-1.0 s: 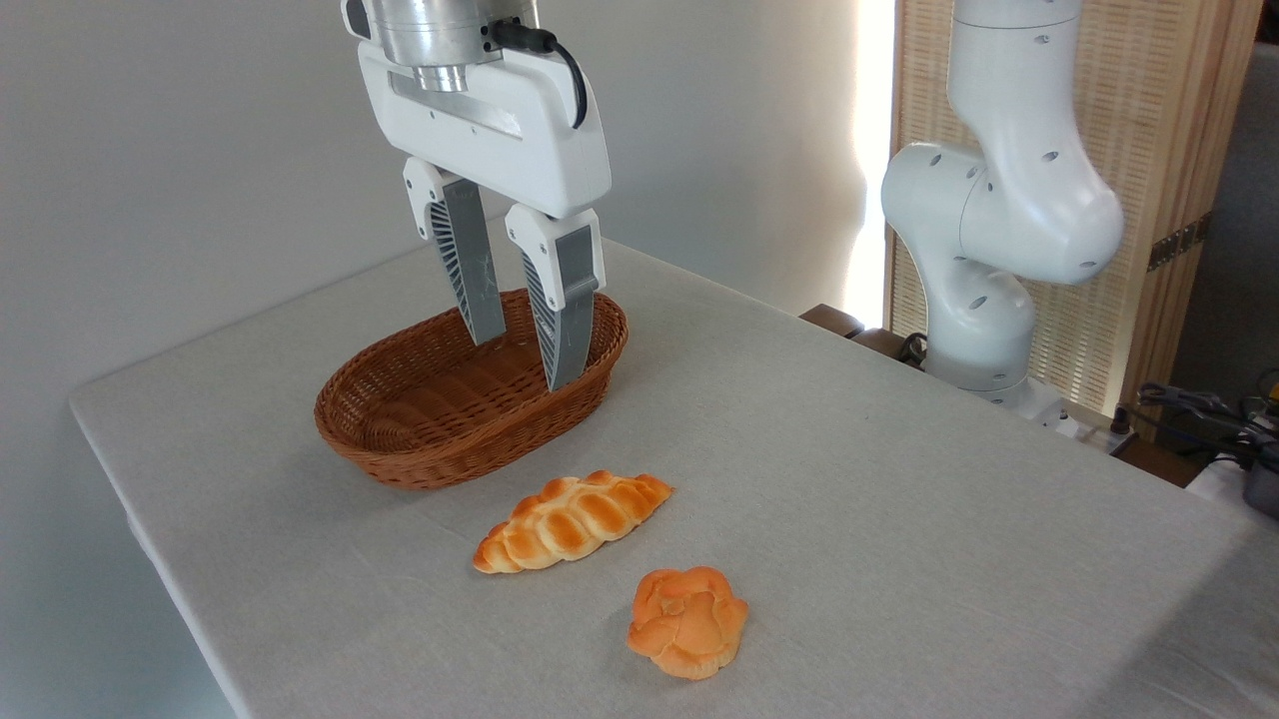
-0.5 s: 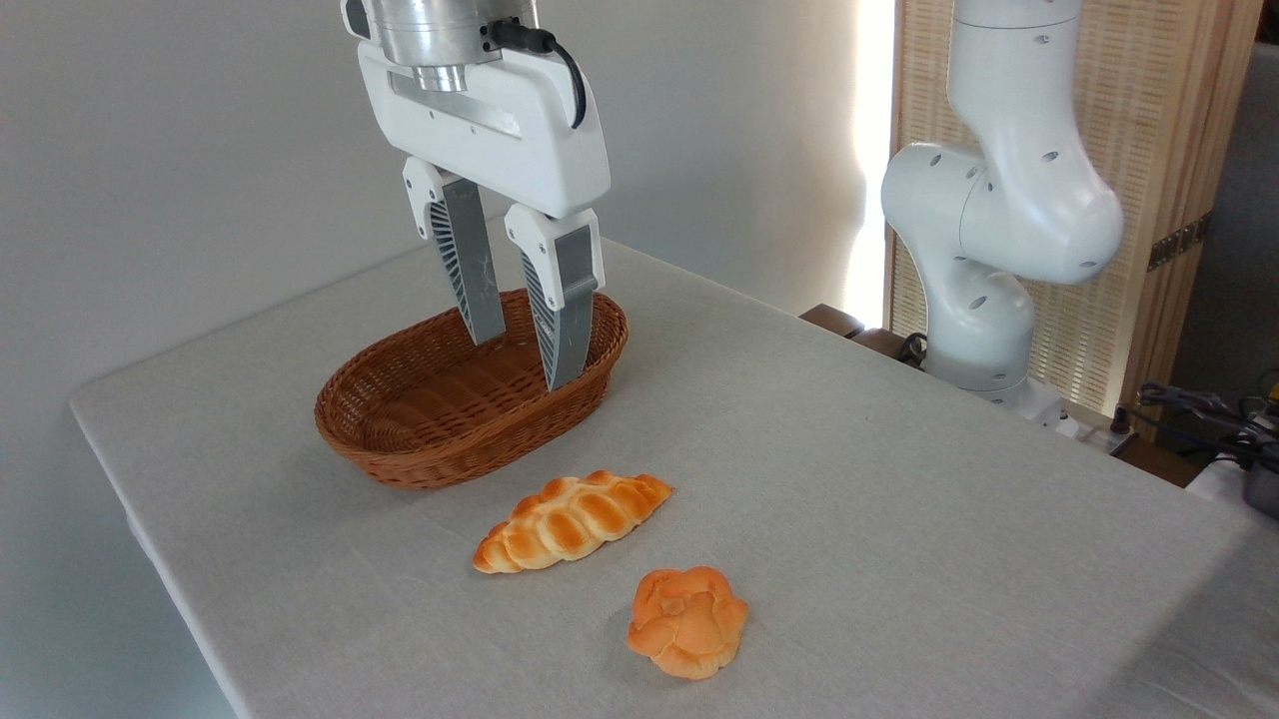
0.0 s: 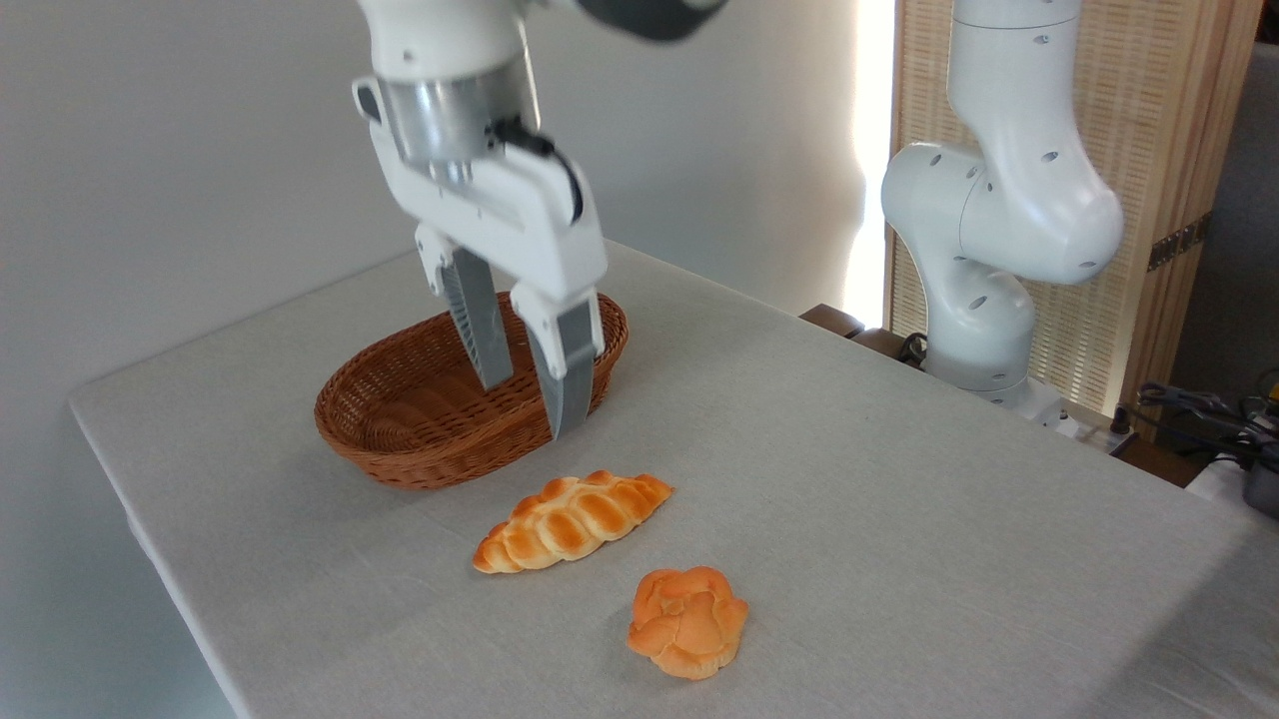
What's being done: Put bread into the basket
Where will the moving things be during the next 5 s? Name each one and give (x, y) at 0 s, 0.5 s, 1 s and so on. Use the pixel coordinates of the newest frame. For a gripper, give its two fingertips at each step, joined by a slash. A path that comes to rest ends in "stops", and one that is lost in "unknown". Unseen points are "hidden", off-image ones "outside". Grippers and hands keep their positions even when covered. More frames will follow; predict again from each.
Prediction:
long braided bread: (572, 521) (572, 521) (572, 521) (572, 521) (572, 521) (574, 521) (521, 420) (460, 385) (448, 399) (449, 403) (456, 417)
robot gripper: (500, 383)/(567, 433) (522, 471)/(583, 523) (552, 488)/(599, 530) (560, 496)/(599, 535) (562, 501)/(595, 539) (566, 507)/(592, 537) (514, 400)/(536, 427) (456, 365)/(475, 391) (443, 379)/(462, 406) (436, 374)/(464, 408) (422, 350)/(465, 394)

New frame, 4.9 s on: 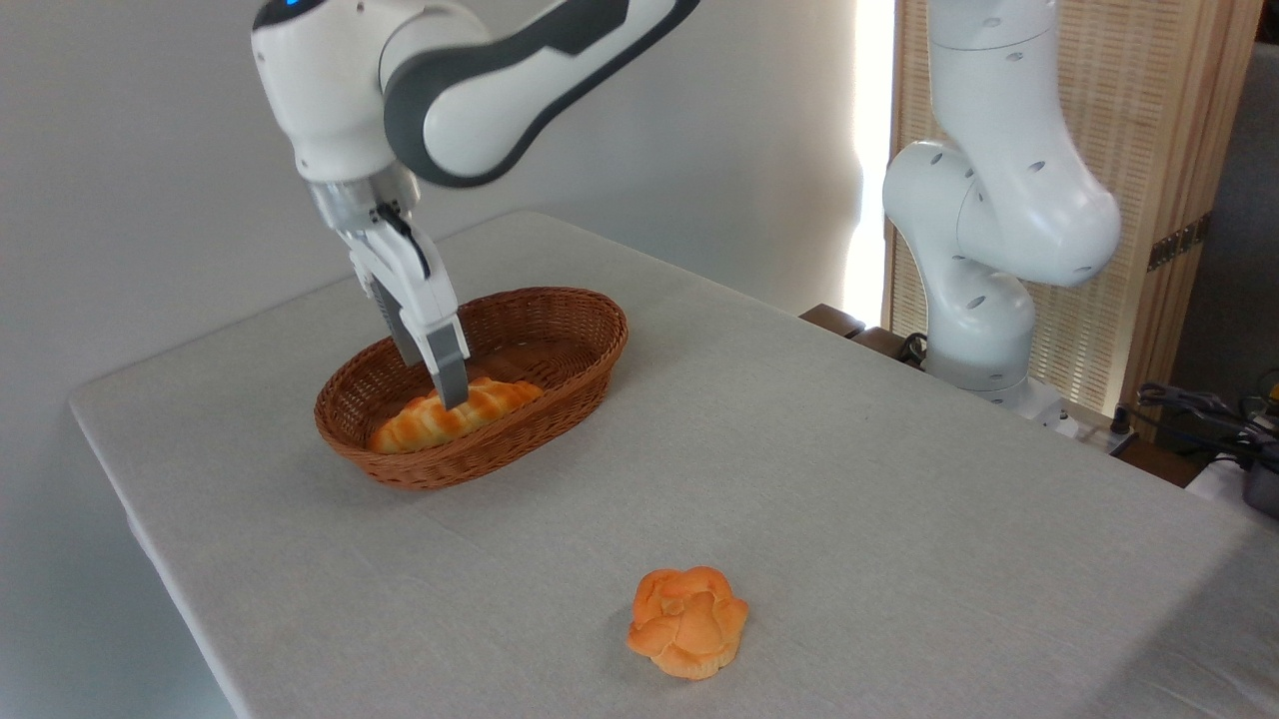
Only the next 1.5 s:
robot gripper: (416, 362)/(456, 403) (450, 304)/(504, 355) (444, 302)/(506, 352) (451, 313)/(513, 359)

